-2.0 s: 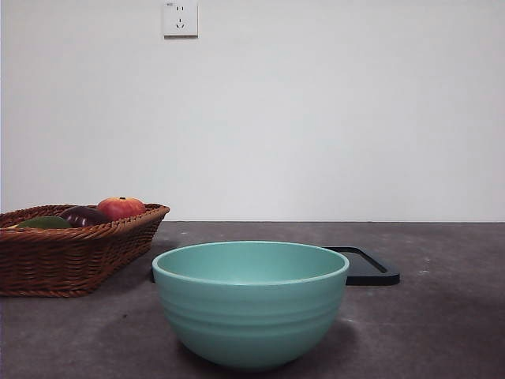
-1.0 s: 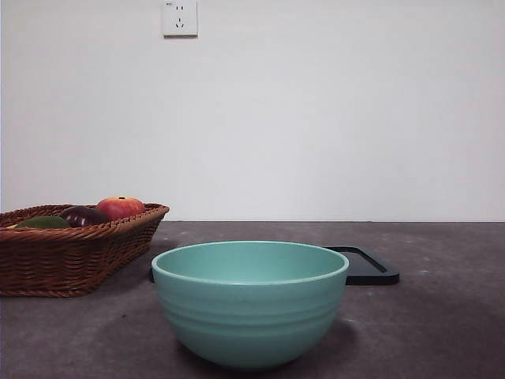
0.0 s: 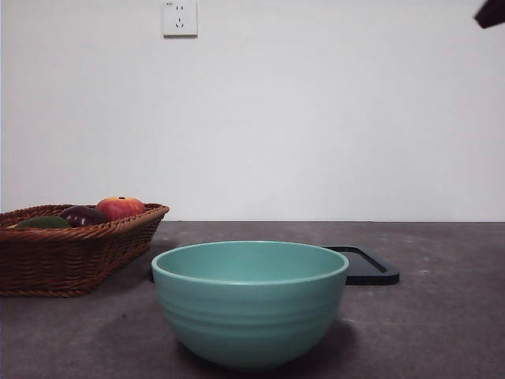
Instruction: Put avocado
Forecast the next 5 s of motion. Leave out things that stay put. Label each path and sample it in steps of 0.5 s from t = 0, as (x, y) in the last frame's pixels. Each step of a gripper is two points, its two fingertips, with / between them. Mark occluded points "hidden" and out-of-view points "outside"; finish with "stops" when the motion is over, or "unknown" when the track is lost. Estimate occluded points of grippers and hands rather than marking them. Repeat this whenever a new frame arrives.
green avocado: (43, 236) (43, 236) (43, 236) (43, 236) (43, 236) (43, 236) (50, 207) (134, 127) (214, 180) (249, 277) (253, 293)
left gripper: outside outside outside (2, 180)/(75, 168) (12, 221)/(80, 211) (18, 251)/(76, 244) (34, 217)/(80, 219) (118, 139)/(173, 134) (198, 192)/(257, 195) (229, 285)/(287, 300) (218, 267)/(283, 276)
right gripper: (446, 0)/(478, 24) (397, 0)/(433, 11) (396, 0)/(435, 36) (398, 0)/(439, 43) stops

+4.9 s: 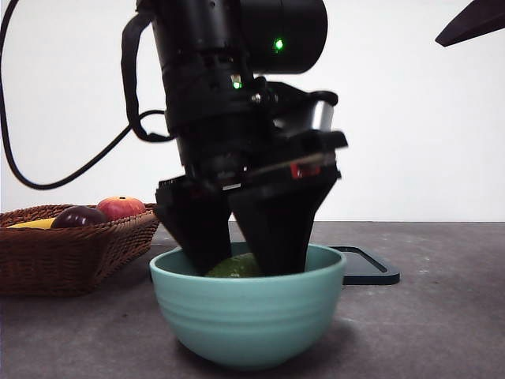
green avocado: (252, 293) (255, 293) (255, 293) (255, 293) (255, 293) (256, 277) (266, 214) (271, 216) (271, 235) stops
teal bowl: (248, 303) (250, 304) (250, 304) (250, 304) (250, 304) (253, 287) (265, 221) (270, 221) (270, 238) stops
left gripper: (223, 296)/(290, 311) (183, 62)/(235, 33) outside outside outside outside outside outside outside outside outside
right gripper: (398, 0)/(439, 43) (398, 0)/(439, 43) (397, 3)/(438, 48) (368, 94)/(417, 146) (300, 234)/(340, 248) (304, 263)/(315, 263) (310, 205)/(318, 205) (309, 208)/(315, 208) (303, 227)/(315, 233) (315, 130)/(336, 141) (327, 48)/(353, 62)

